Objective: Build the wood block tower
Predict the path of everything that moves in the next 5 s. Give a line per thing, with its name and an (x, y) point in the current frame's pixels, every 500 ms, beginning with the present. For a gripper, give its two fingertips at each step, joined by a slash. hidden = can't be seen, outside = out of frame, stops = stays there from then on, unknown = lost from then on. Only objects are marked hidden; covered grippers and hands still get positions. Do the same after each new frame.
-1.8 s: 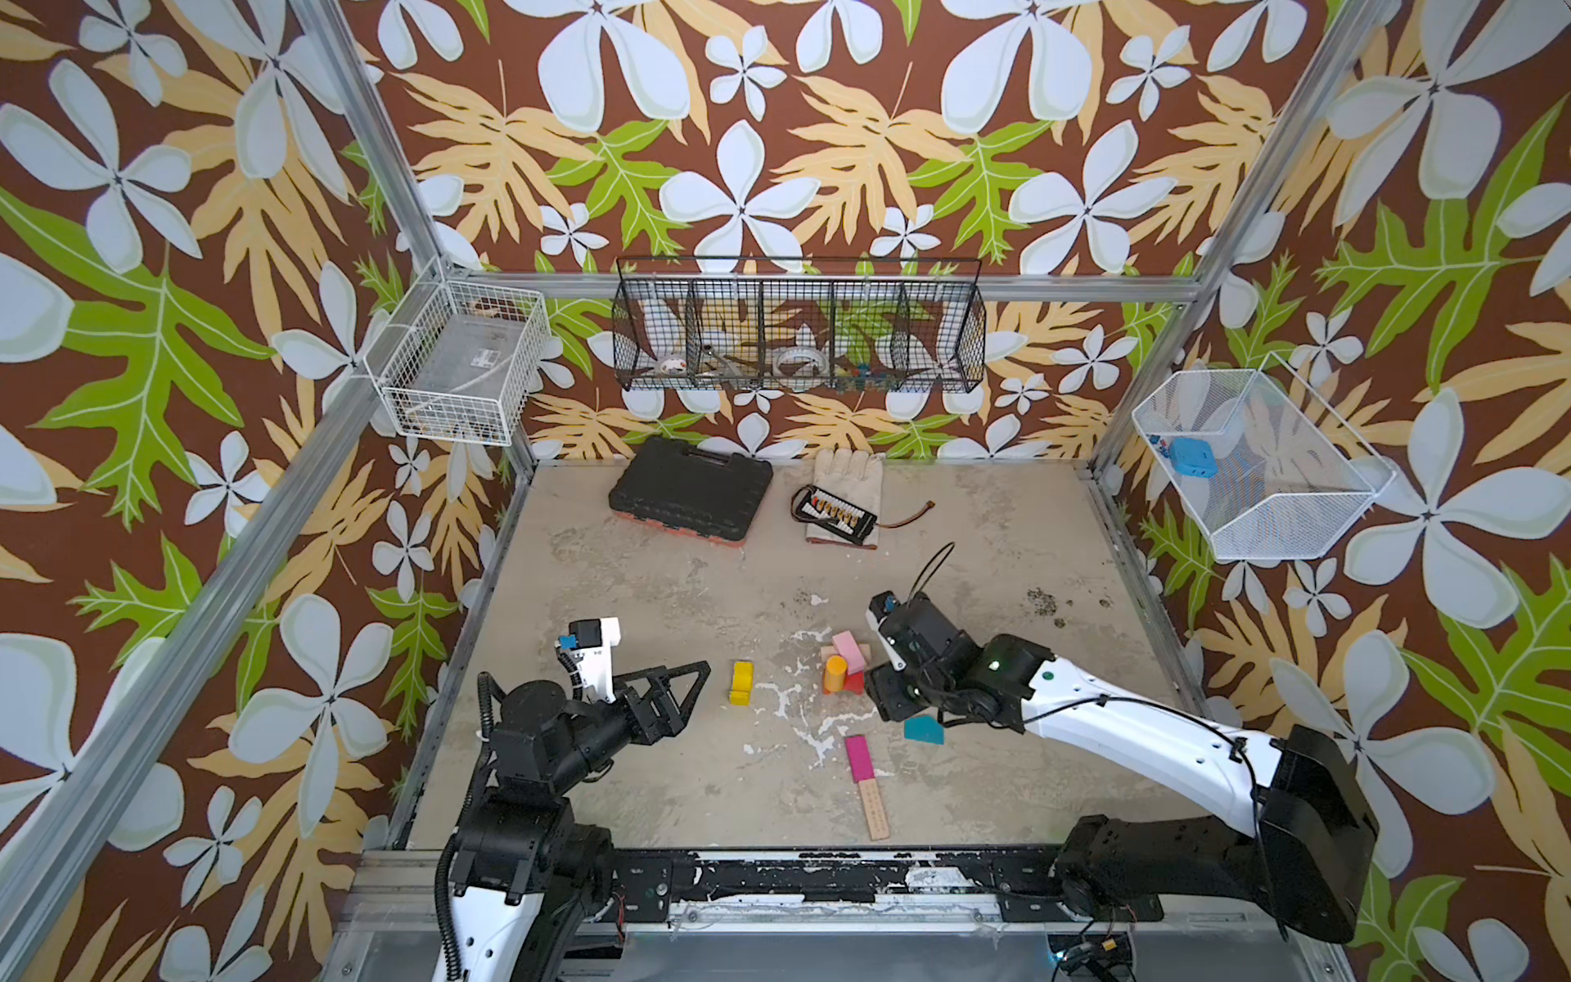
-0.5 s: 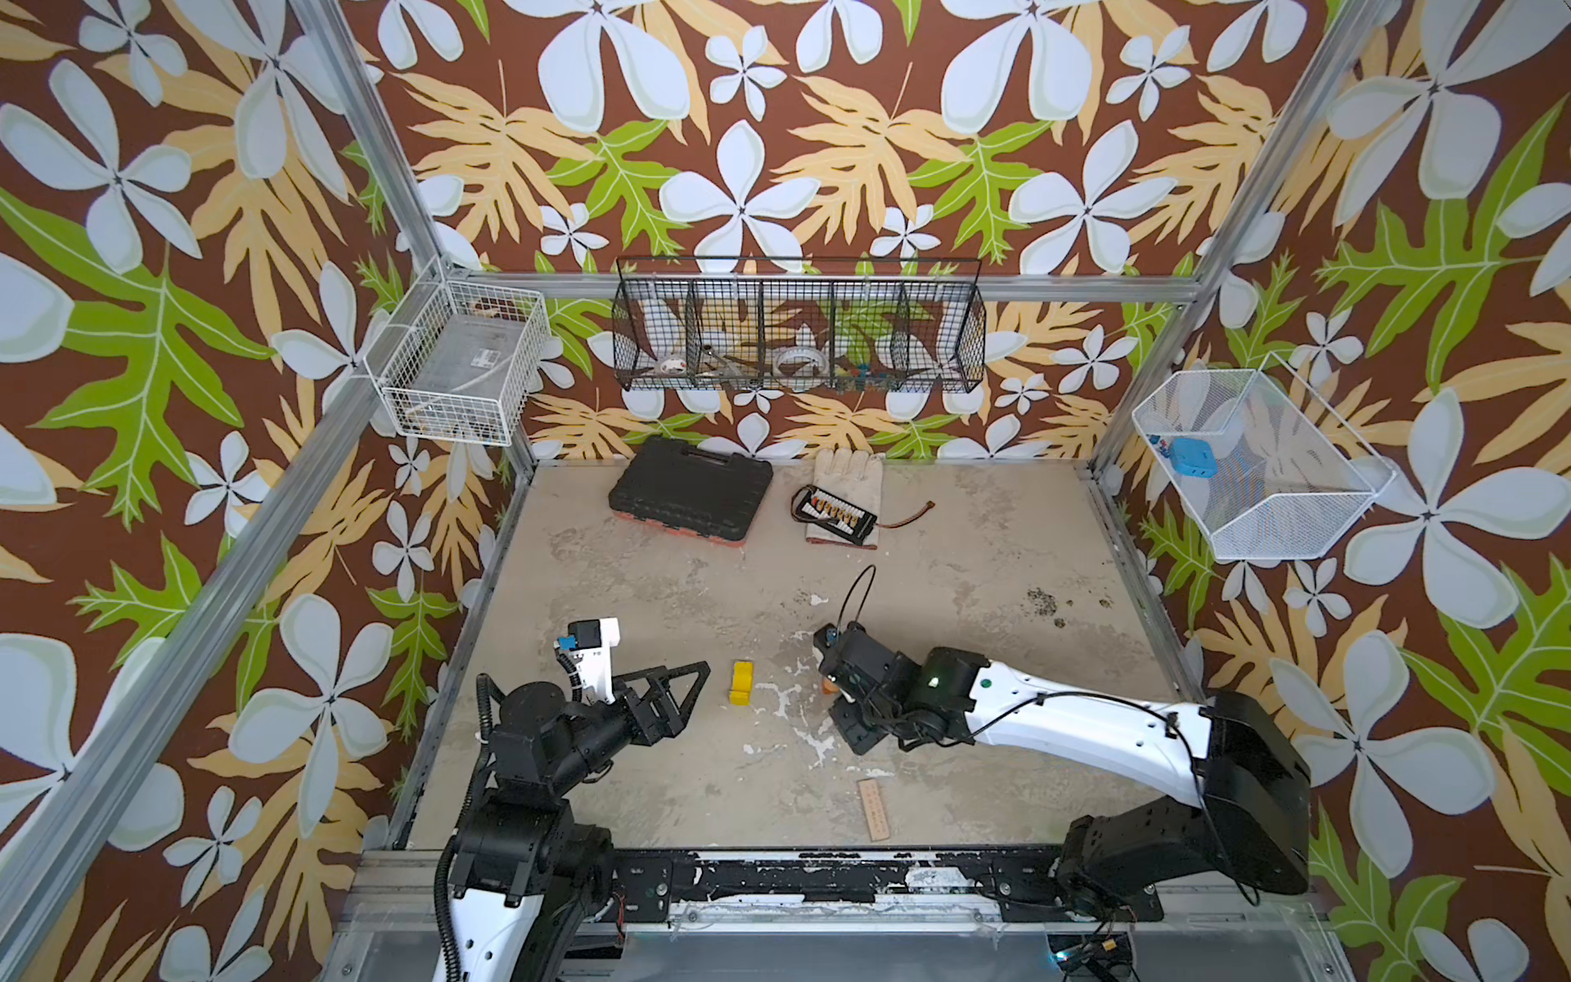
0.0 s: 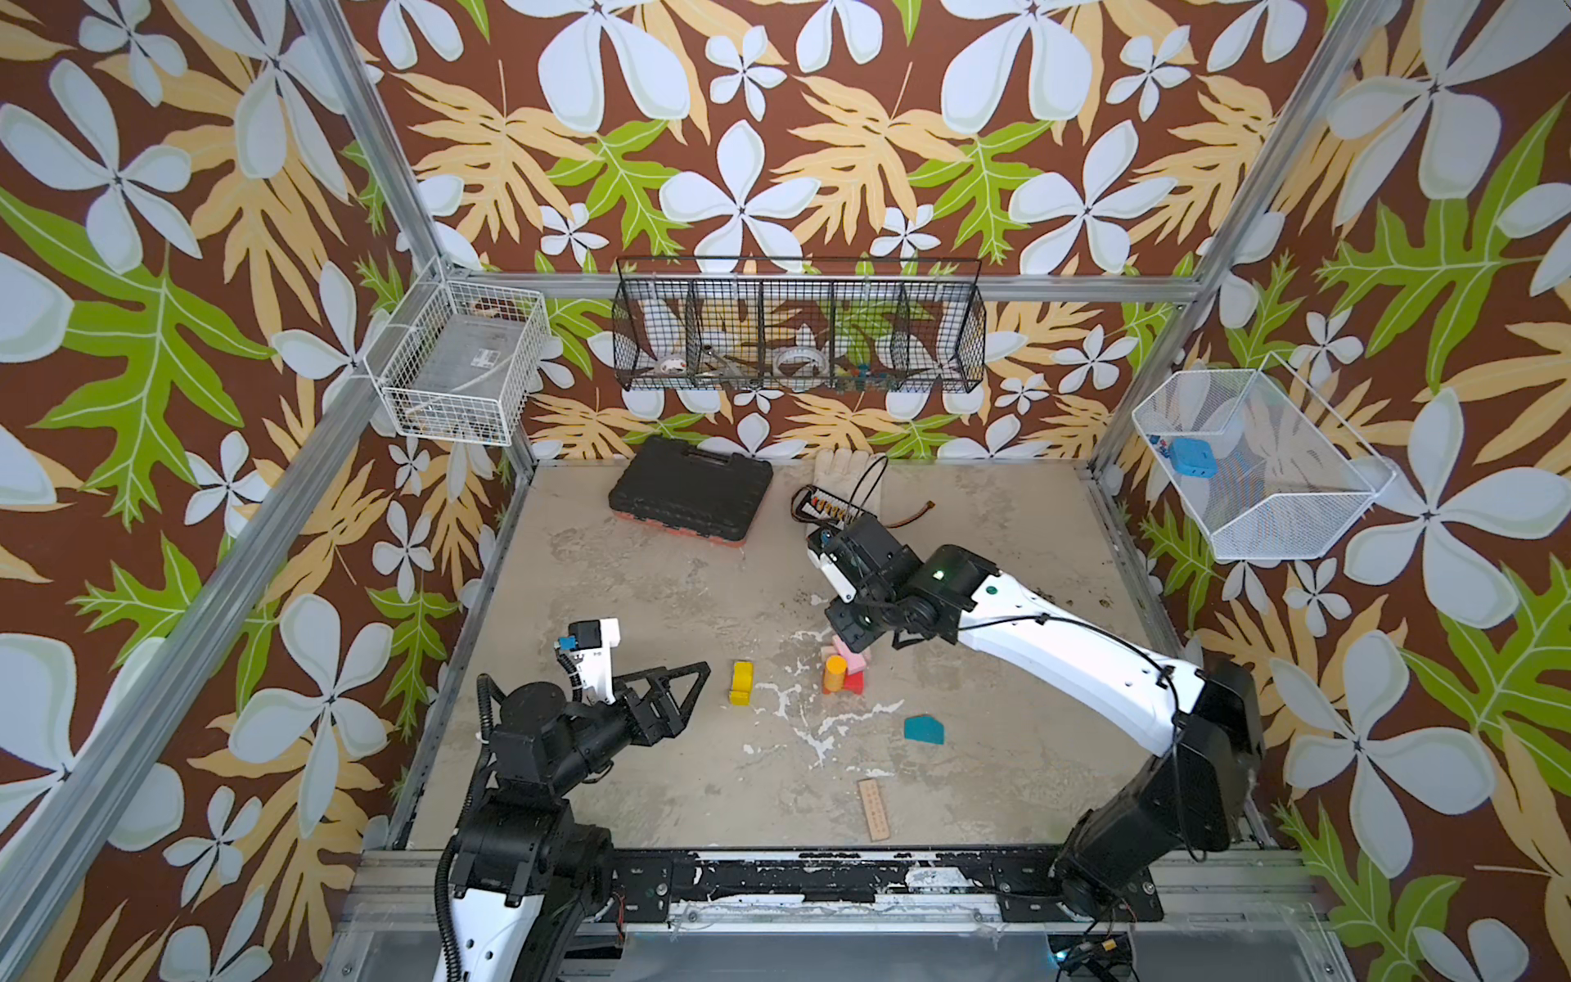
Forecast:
robot's right gripper: (840, 618)/(851, 609) (836, 631)/(846, 623) (837, 637)/(848, 629) (837, 640)/(847, 632) (829, 644)/(852, 625) (839, 608)/(863, 594) (844, 608)/(868, 597) (840, 615)/(863, 604) (836, 618)/(858, 607) (841, 609)/(865, 598) (863, 611)/(890, 600)

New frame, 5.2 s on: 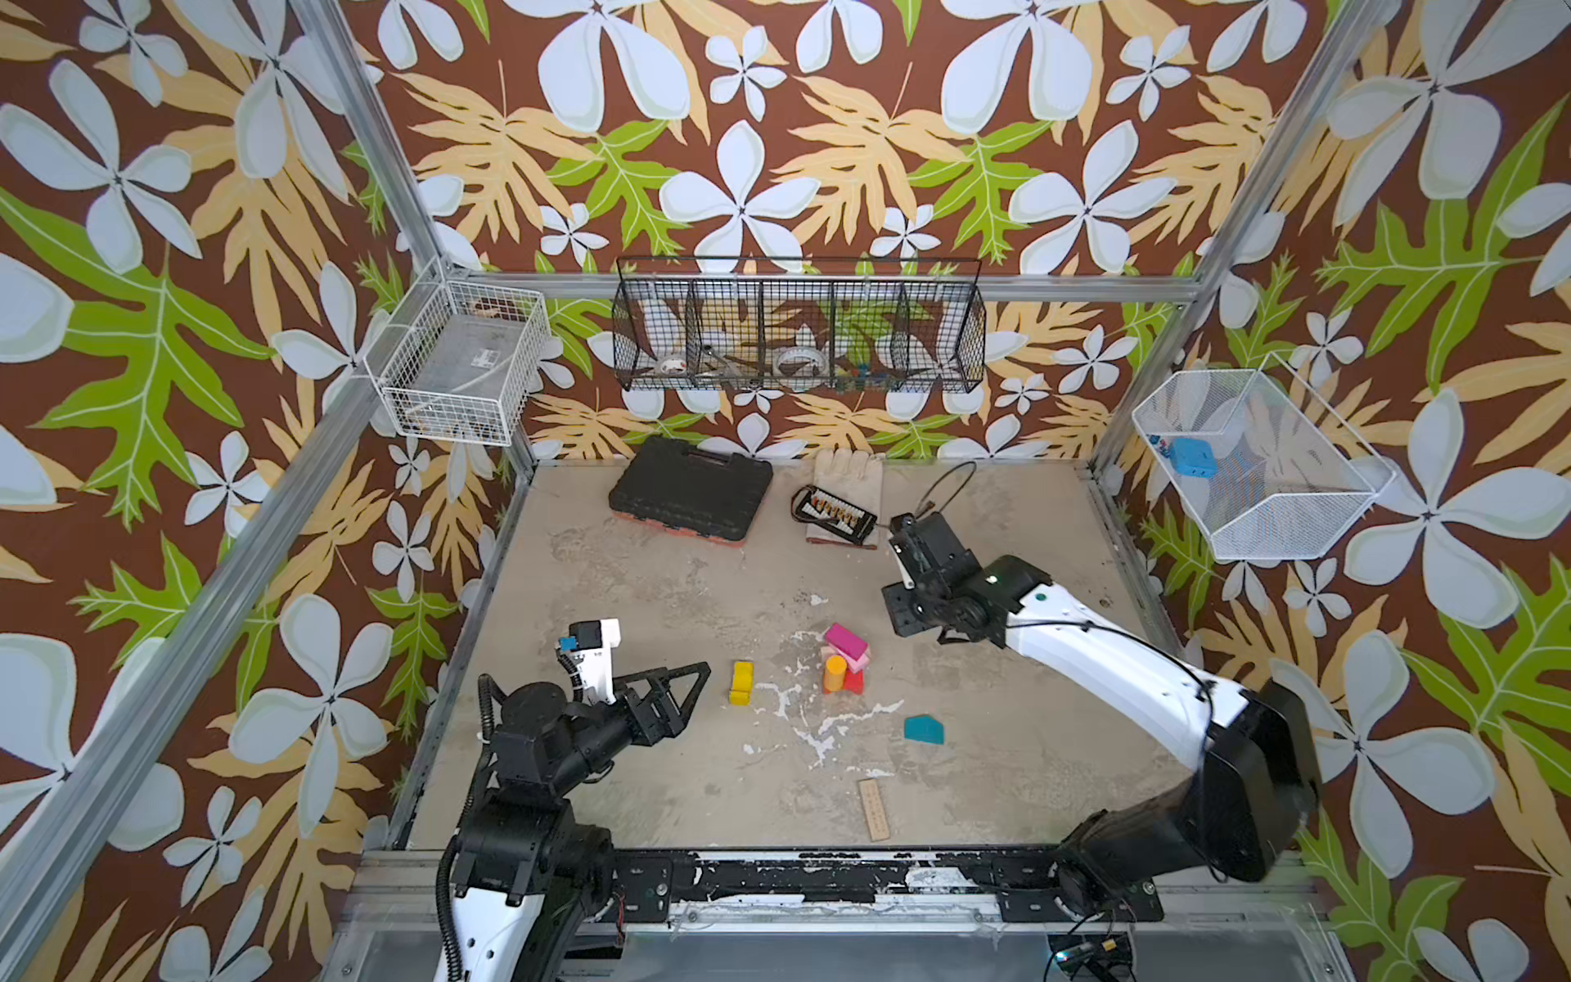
natural wood plank: (874, 808) (874, 808) hidden hidden hidden hidden hidden (835, 653) stops
robot's right gripper: (890, 607)/(923, 597) (858, 761)/(895, 738) (865, 819)/(893, 799) (863, 802)/(873, 795) (852, 668)/(864, 663) (835, 639)/(847, 637) stops

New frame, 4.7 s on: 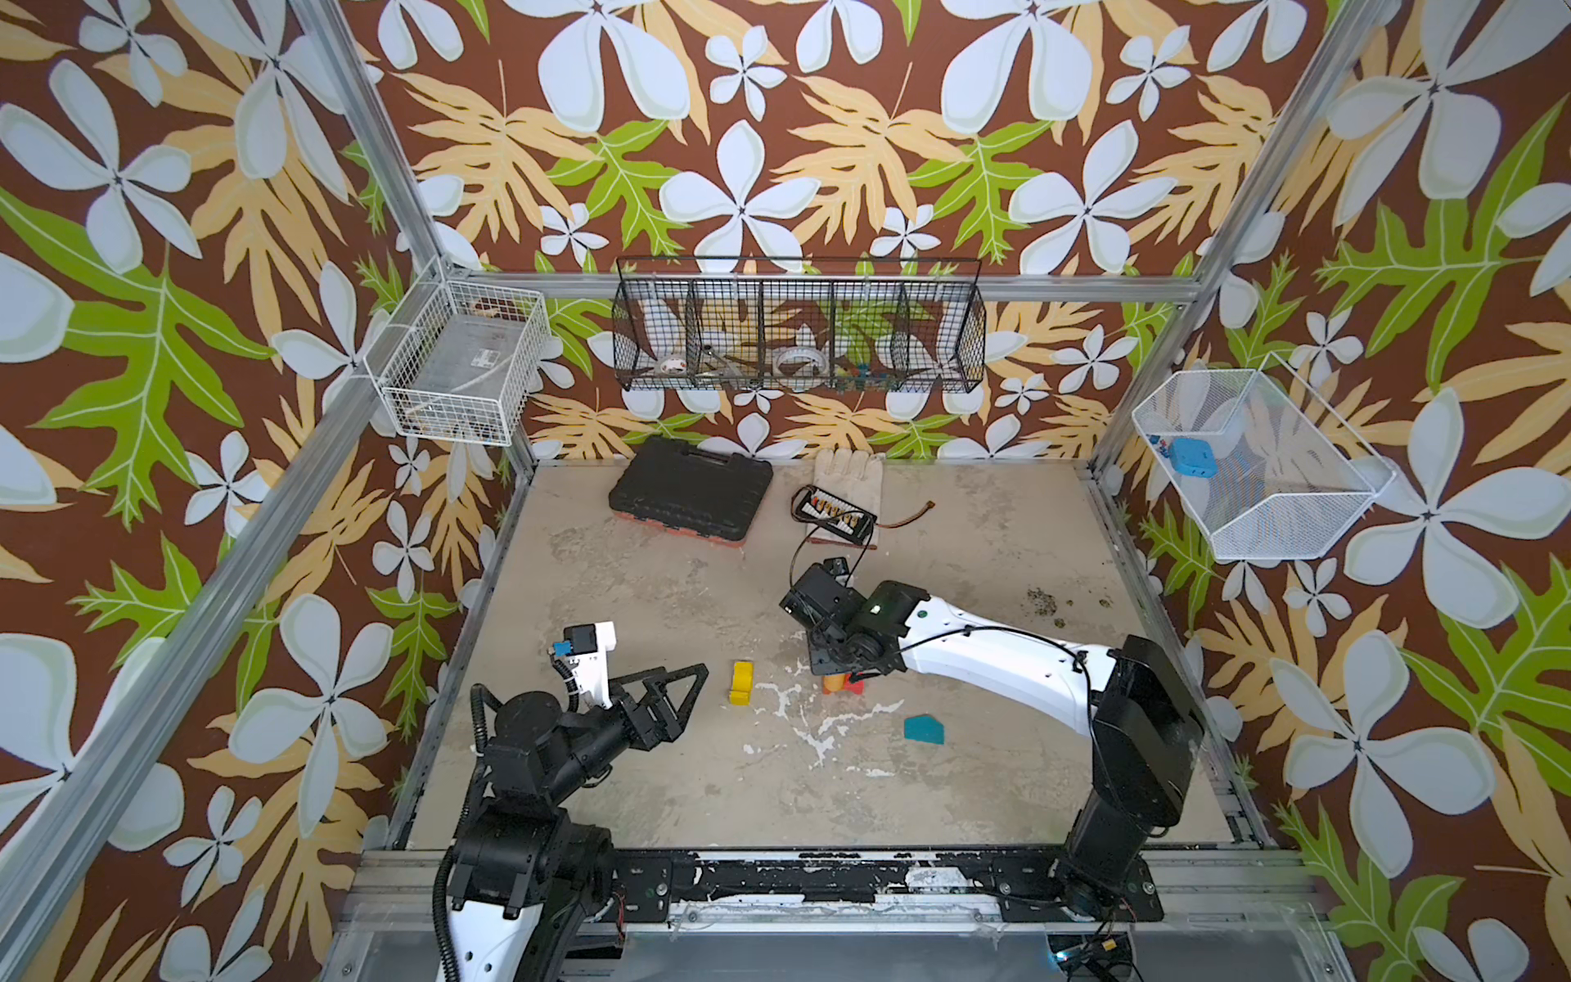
robot's left gripper: (666, 671)/(705, 669) (666, 671)/(705, 669) (599, 648)/(653, 647) (582, 657)/(643, 662) (583, 659)/(644, 667) (583, 659)/(644, 668) (587, 660)/(647, 669) (608, 661)/(665, 674) stops
robot's right gripper: (828, 650)/(847, 647) (828, 631)/(850, 628) (748, 663)/(790, 647) (725, 673)/(772, 654) (714, 685)/(757, 668) (736, 695)/(760, 685) (733, 691)/(754, 682) (738, 675)/(752, 669) (787, 648)/(803, 643) (828, 647)/(843, 644) (830, 649)/(846, 645)

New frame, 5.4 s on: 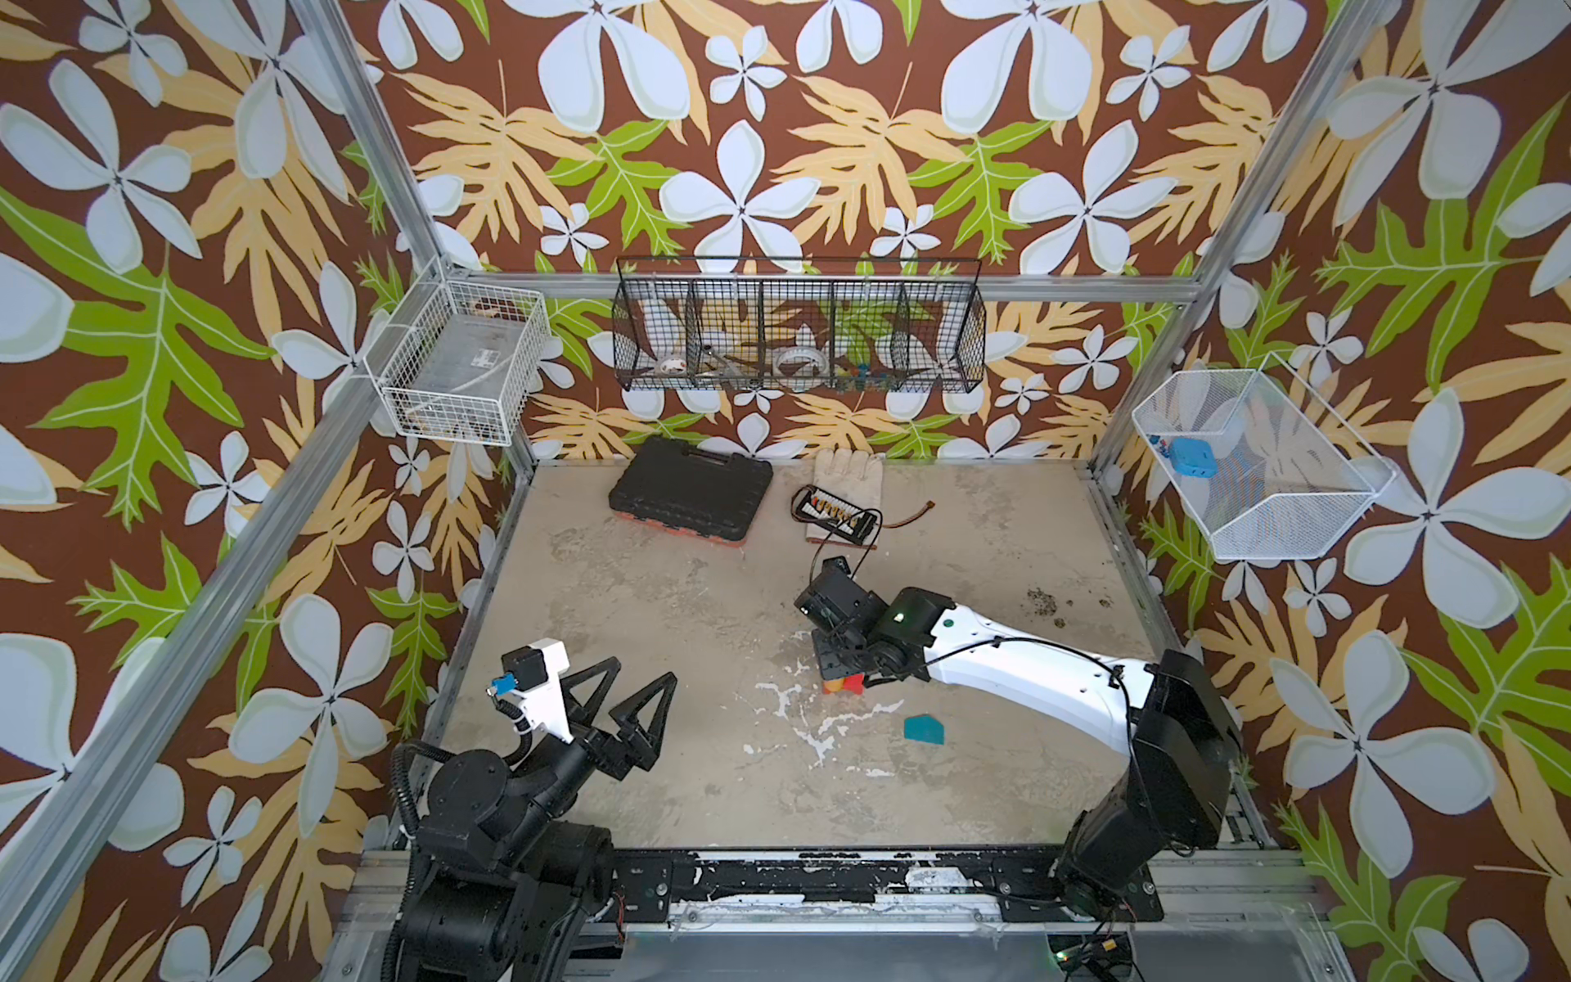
teal block: (923, 729) (923, 729) (923, 729) (923, 729) (923, 729) (923, 729) hidden hidden hidden hidden (891, 641)
robot's left gripper: (618, 660)/(672, 676) (618, 661)/(672, 677) (619, 661)/(673, 677) (619, 661)/(673, 677) (619, 661)/(673, 677) (619, 661)/(673, 677) (619, 661)/(674, 676) (620, 661)/(674, 676) (619, 661)/(673, 676) (623, 662)/(677, 677) (663, 667)/(707, 685)
robot's right gripper: (831, 649)/(846, 645) (828, 648)/(849, 643) (827, 647)/(848, 642) (829, 646)/(846, 642) (852, 629)/(904, 621) (917, 692)/(981, 689) (888, 719)/(939, 712) (882, 739)/(920, 729) (888, 750)/(913, 743) (896, 730)/(910, 727) (869, 642)/(884, 639)

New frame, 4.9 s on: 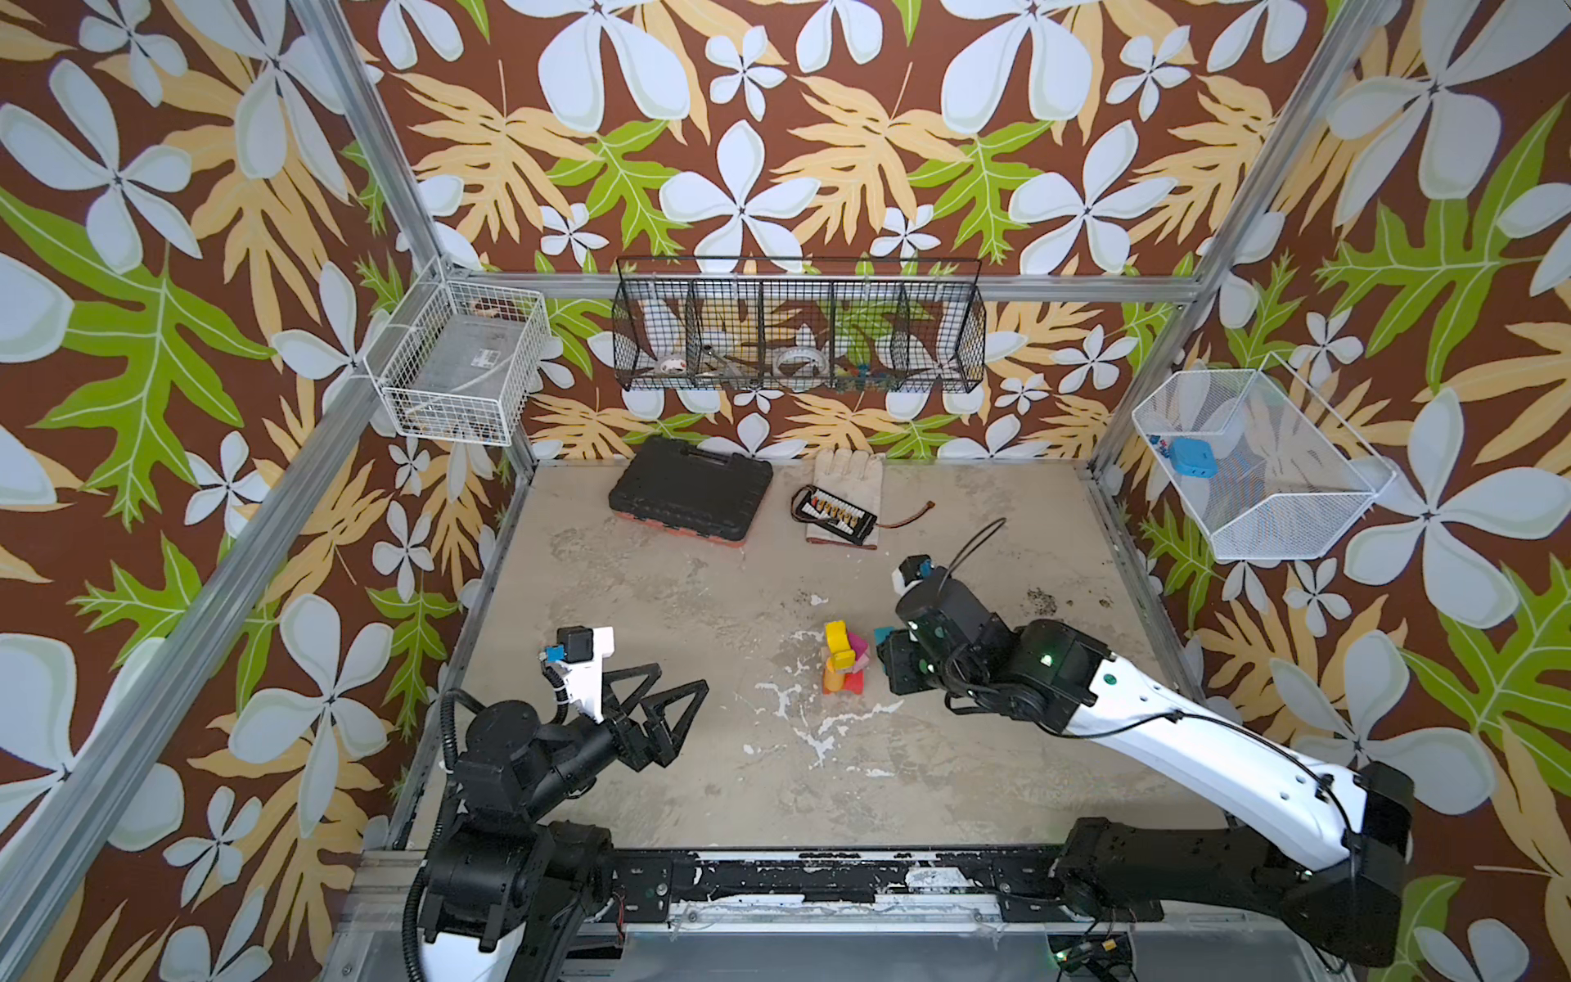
robot's right gripper: (880, 652)/(895, 650) (838, 630)/(853, 627) stops

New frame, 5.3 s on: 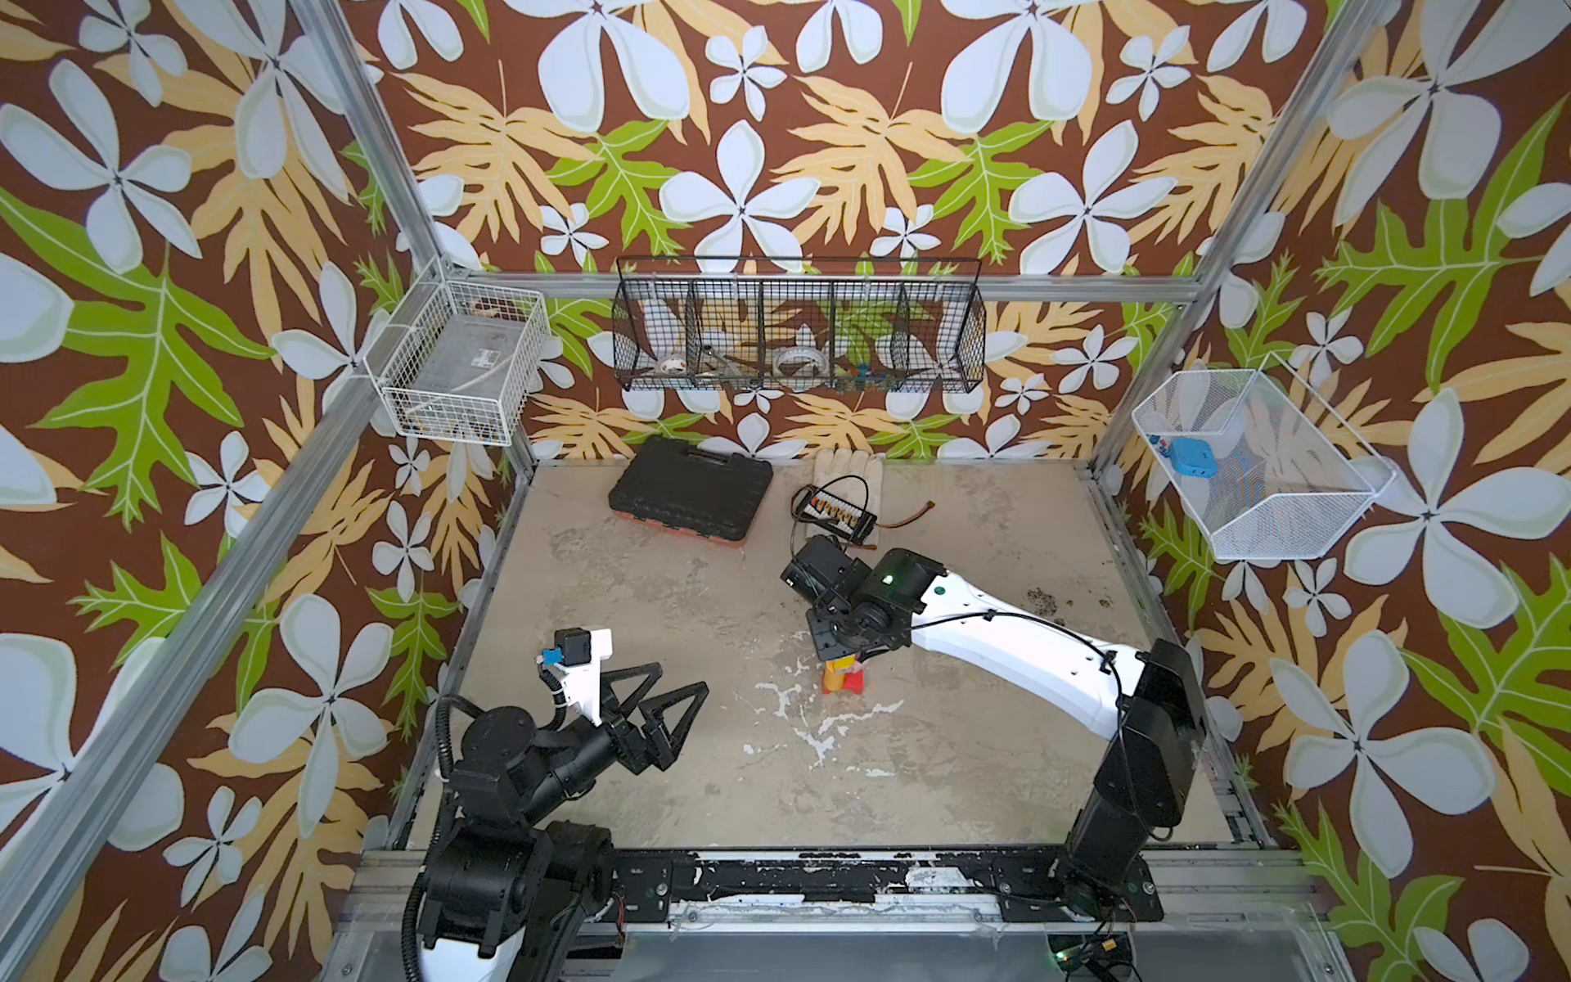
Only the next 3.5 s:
robot's left gripper: (661, 667)/(705, 687) (656, 663)/(702, 680) (590, 619)/(640, 607) (565, 632)/(624, 604) (578, 628)/(642, 616) (576, 605)/(640, 593) stops
robot's right gripper: (827, 637)/(852, 630) (843, 573)/(898, 566) (1045, 574)/(1120, 596) (1027, 620)/(1096, 634) (1015, 601)/(1077, 610) stops

